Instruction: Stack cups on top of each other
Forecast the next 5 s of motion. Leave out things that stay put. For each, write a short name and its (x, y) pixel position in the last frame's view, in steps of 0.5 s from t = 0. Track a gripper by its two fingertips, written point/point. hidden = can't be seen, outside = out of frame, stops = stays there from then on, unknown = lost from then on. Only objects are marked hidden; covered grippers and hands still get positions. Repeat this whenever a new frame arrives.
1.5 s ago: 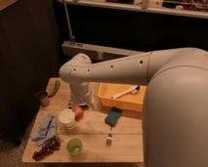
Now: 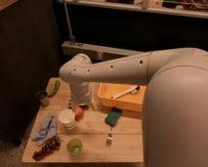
green plastic cup: (75, 147) (75, 147) (75, 147) (75, 147) (75, 147) (75, 147) (75, 147) (75, 147) (75, 147) (75, 146) (72, 139)
robot's right gripper: (74, 109)/(94, 107) (74, 109)/(94, 107) (78, 117)/(98, 116) (78, 118)/(98, 117) (79, 125)/(98, 124) (80, 138)/(98, 135) (79, 143)/(96, 139) (73, 146)/(91, 140) (72, 146)/(90, 139) (78, 143)/(85, 140) (78, 138)/(79, 138)

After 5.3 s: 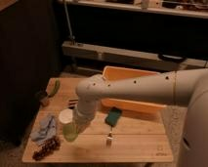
green plastic cup: (70, 132) (68, 118) (66, 113) (64, 109) (64, 111) (64, 113) (64, 114) (66, 118) stops
robot's right gripper: (78, 130)/(79, 130) (75, 115)/(77, 115) (74, 110)/(76, 110) (71, 106)/(73, 105) (70, 107)/(72, 107) (67, 111)/(75, 110) (60, 111)/(81, 108) (58, 111)/(82, 107) (59, 109)/(83, 106) (59, 109)/(83, 105) (49, 101)/(72, 97)

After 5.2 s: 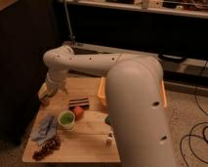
metal cup: (43, 98) (43, 98) (43, 98) (43, 98) (43, 98) (43, 98) (44, 99) (49, 98) (55, 98) (62, 97) (66, 100)
robot's right gripper: (42, 97)/(66, 93) (39, 92)/(62, 89) (38, 93)/(60, 90) (40, 93)/(61, 93) (42, 92)/(63, 93) (44, 94)/(61, 94) (49, 97)/(54, 97) (45, 95)/(51, 95) (52, 91)/(58, 91) (67, 95)/(73, 95) (70, 95)/(76, 95)

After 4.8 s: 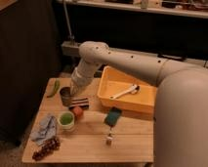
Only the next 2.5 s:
metal cup: (66, 96) (67, 107) (65, 114) (64, 113) (63, 111) (63, 111)
robot's right gripper: (71, 94)/(77, 94) (71, 103)/(78, 103) (69, 112)/(75, 111) (67, 110)/(74, 110) (67, 109)/(73, 108) (62, 109)/(78, 108)

